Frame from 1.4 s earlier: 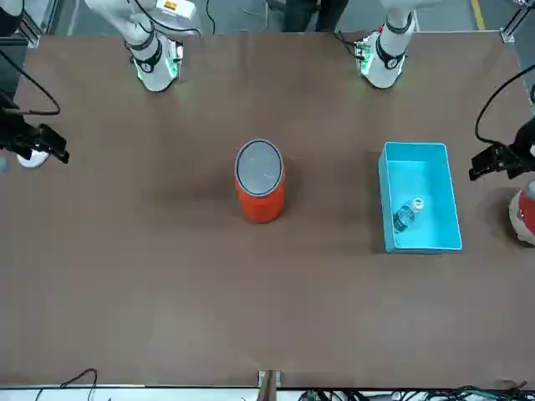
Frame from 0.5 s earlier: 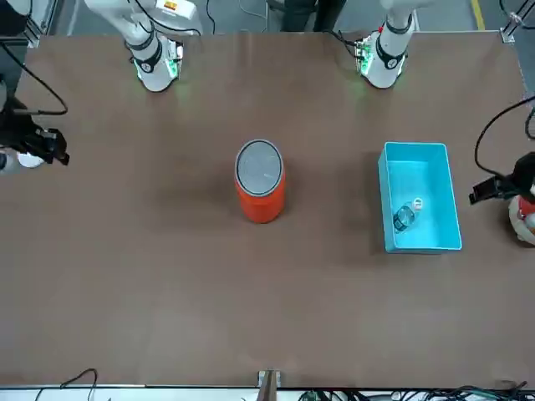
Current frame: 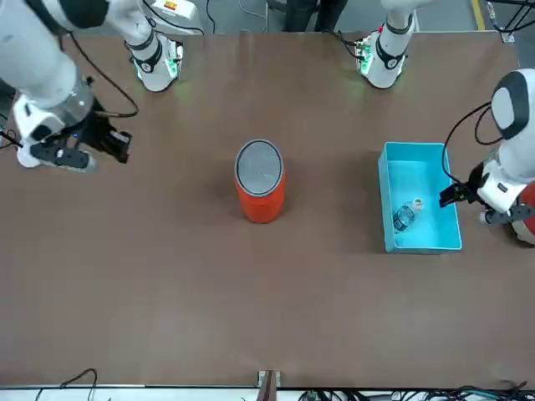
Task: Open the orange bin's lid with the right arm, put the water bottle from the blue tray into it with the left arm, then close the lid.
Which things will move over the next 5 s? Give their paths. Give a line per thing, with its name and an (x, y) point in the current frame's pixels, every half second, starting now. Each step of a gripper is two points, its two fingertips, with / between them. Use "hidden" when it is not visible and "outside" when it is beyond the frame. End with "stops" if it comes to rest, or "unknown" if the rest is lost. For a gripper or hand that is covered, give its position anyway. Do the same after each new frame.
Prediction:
gray bin lid: (259, 167) (259, 167) (259, 167) (259, 167) (259, 167) (259, 167) (256, 165) (253, 163) stops
clear water bottle: (407, 215) (407, 215) (407, 215) (407, 215) (407, 215) (416, 213) (413, 202) (407, 189) (364, 176) (308, 168) (276, 169)
left gripper: (125, 163)/(128, 155) (177, 167)/(184, 157) (230, 172)/(240, 159) (259, 180)/(271, 167) (265, 183)/(277, 171) (268, 182)/(280, 170) (263, 178)/(275, 167) (256, 174)/(268, 164) (230, 167)/(241, 157) (223, 166)/(234, 156) (222, 166)/(234, 156)
right gripper: (441, 197)/(441, 206) (427, 198)/(429, 208) (414, 199)/(416, 210) (410, 198)/(414, 210) (412, 199)/(417, 209) (423, 198)/(427, 208) (420, 187)/(424, 196) (414, 174)/(419, 183) (369, 157)/(376, 166) (309, 148)/(316, 157) (277, 148)/(284, 156)

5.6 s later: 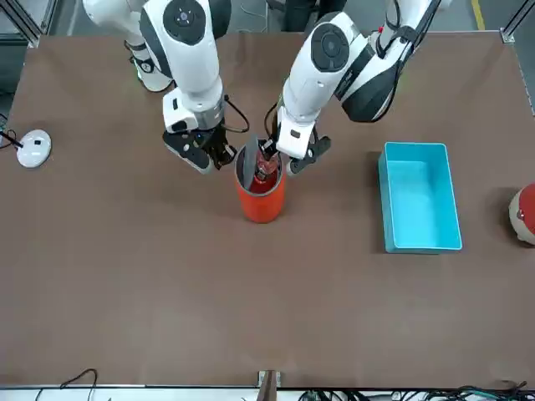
gray bin lid: (250, 161) (250, 161) (250, 161) (250, 161) (250, 161) (255, 165) (259, 166) stops
clear water bottle: (265, 165) (267, 175) (265, 177) (264, 177) (264, 177) (264, 177) hidden hidden hidden hidden hidden
left gripper: (222, 166)/(234, 156) (222, 166)/(234, 156) (222, 166)/(234, 156) (238, 158)/(248, 149) (253, 150)/(262, 142) (261, 164)/(269, 155) (266, 169)/(275, 160) (268, 171)/(277, 162) (268, 171)/(278, 163) (268, 171)/(277, 162) (252, 168)/(261, 161)
right gripper: (263, 148)/(271, 155) (267, 155)/(274, 165) (308, 191)/(312, 201) (400, 215)/(404, 223) (456, 214)/(459, 222) (441, 190)/(442, 199) (445, 184)/(447, 193) (450, 183)/(453, 192) (448, 175)/(451, 185) (445, 168)/(448, 178) (445, 167)/(448, 176)

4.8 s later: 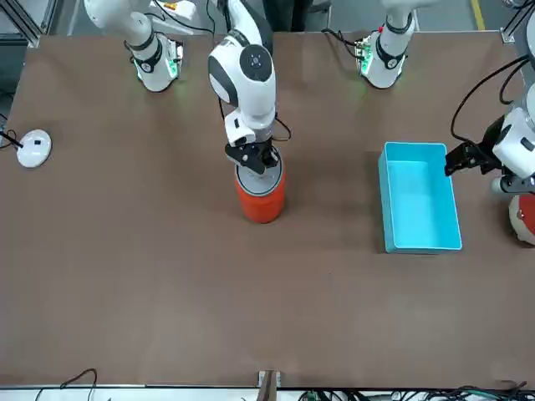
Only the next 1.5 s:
left gripper: (267, 169)/(277, 161) (228, 166)/(237, 160) (124, 168)/(131, 160) (41, 169)/(45, 160)

